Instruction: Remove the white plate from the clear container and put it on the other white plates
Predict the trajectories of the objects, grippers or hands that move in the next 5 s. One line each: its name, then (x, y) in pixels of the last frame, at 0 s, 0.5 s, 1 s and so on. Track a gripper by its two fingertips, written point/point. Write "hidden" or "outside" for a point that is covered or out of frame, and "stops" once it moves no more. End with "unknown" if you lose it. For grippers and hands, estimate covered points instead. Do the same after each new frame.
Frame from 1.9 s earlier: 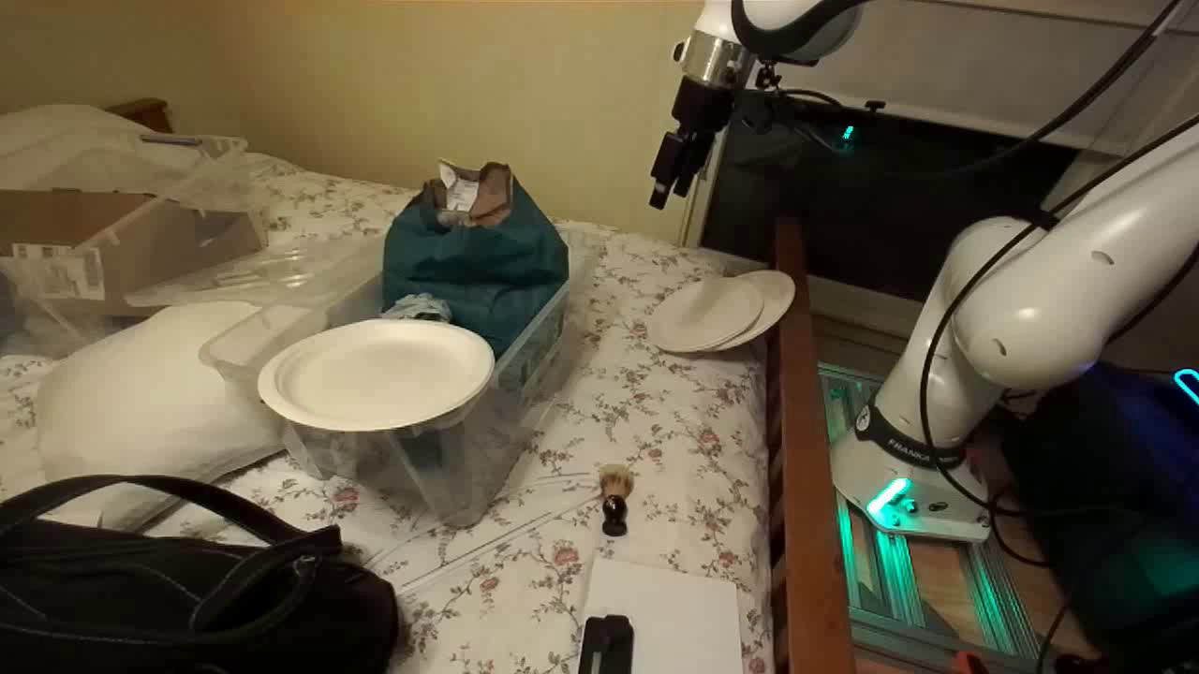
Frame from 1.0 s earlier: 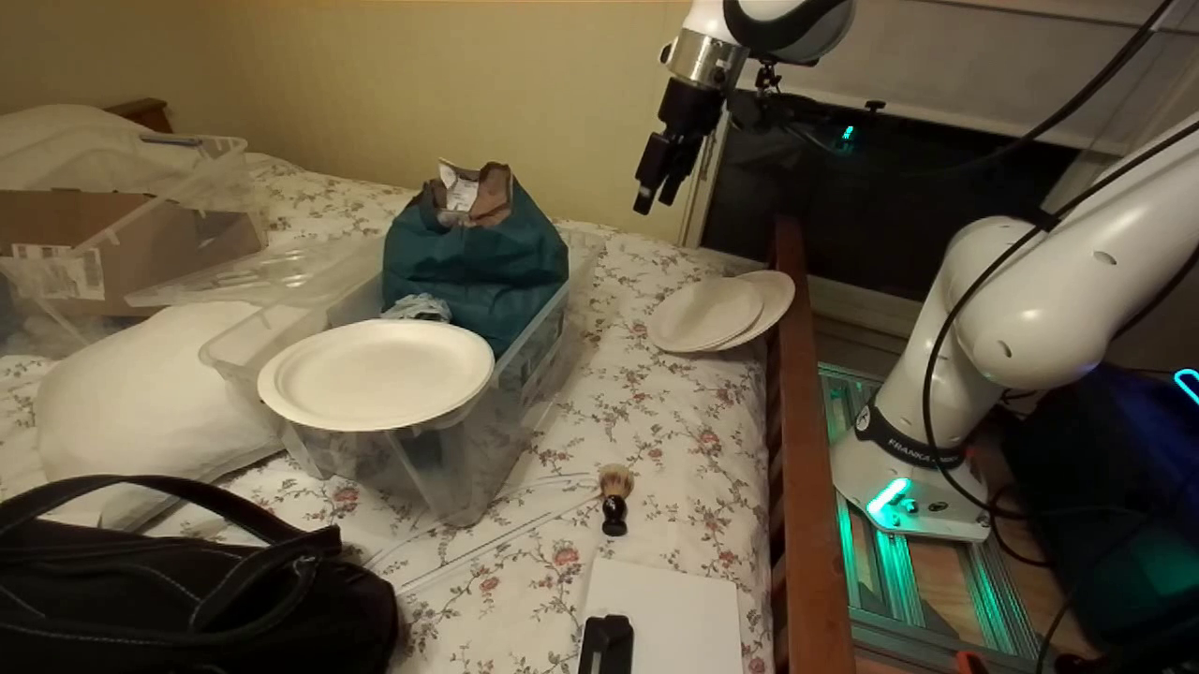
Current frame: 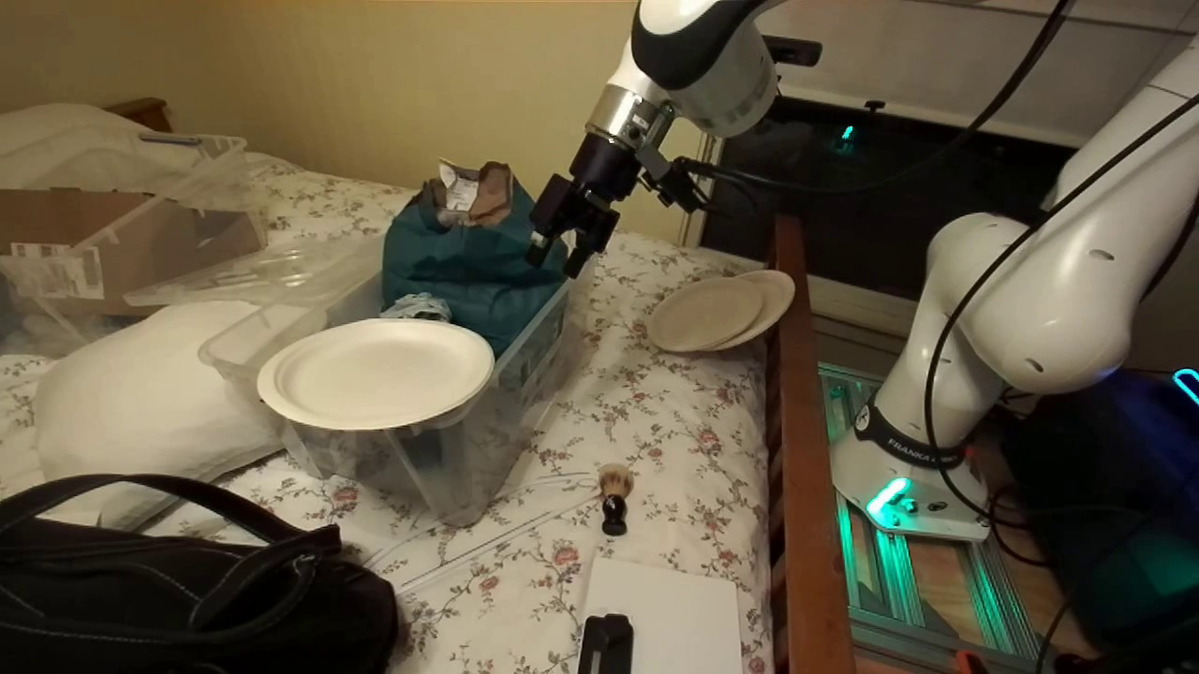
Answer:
white paper plate: (377, 373) (377, 373) (377, 373) (377, 373) (377, 373) (377, 373) (365, 373) (344, 363) (328, 313) (348, 245) (467, 263)
gripper: (568, 275)/(533, 265) (568, 273)/(533, 263) (533, 296)/(494, 284) (498, 307)/(458, 293) (489, 320)/(451, 311) (489, 343)/(454, 334) (462, 341)/(439, 326) (441, 318)/(432, 309) (426, 295)/(425, 293) (455, 221)/(455, 219) (552, 221)/(551, 220)

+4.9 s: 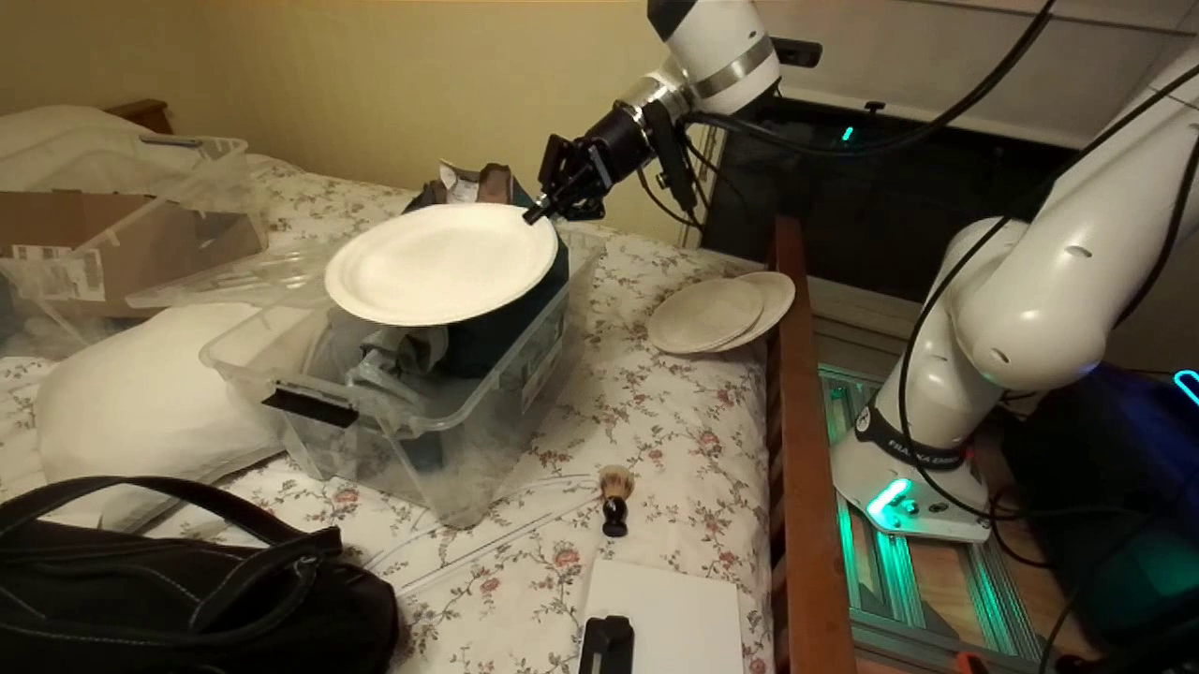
white paper plate: (442, 264) (535, 259) (547, 241) (570, 225) (648, 216) (676, 207) (691, 221) (695, 233) (695, 250) (687, 265) (674, 281)
gripper: (526, 224)/(525, 222) (612, 215)/(611, 213) (617, 218)/(616, 216) (639, 198)/(638, 196) (713, 192)/(712, 191) (735, 186)/(734, 185) (746, 204)/(745, 203) (745, 210)/(745, 209) (746, 230)/(746, 230) (736, 242)/(735, 241) (717, 260)/(716, 260)

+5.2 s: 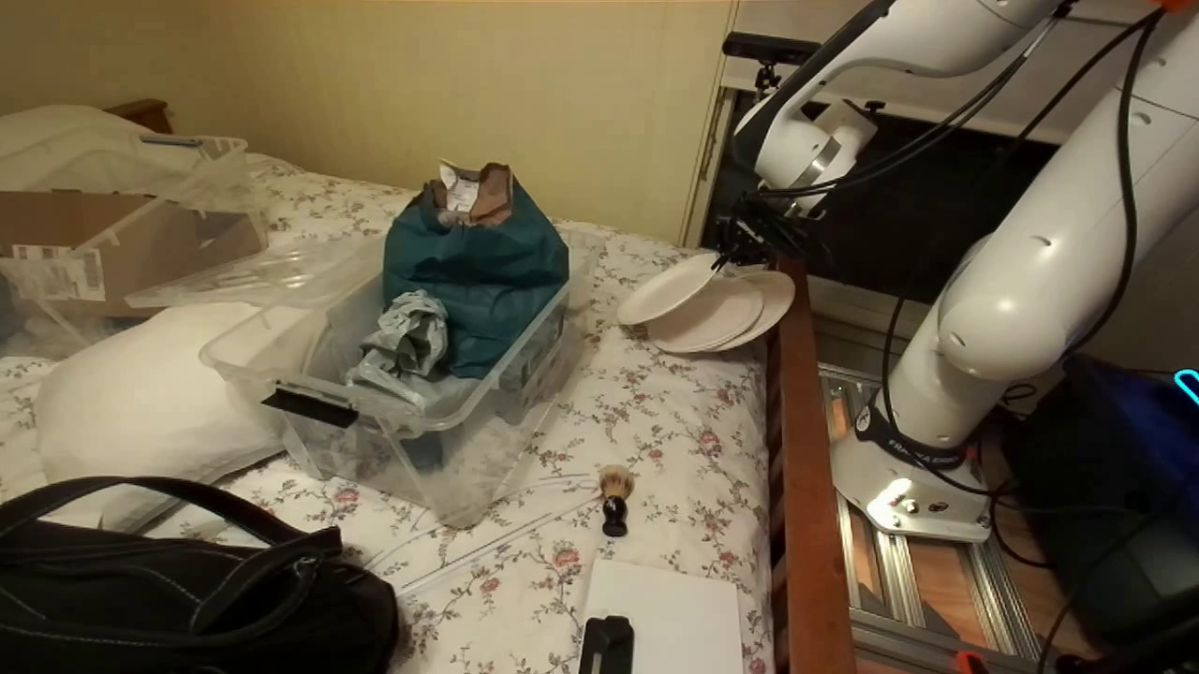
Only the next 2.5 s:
white paper plate: (669, 288) (674, 307) (679, 314) stops
gripper: (716, 269)/(714, 268) (723, 284)/(713, 278) (749, 268)/(720, 253) (760, 242)/(724, 230) (747, 194)/(713, 187) (777, 139)/(748, 145)

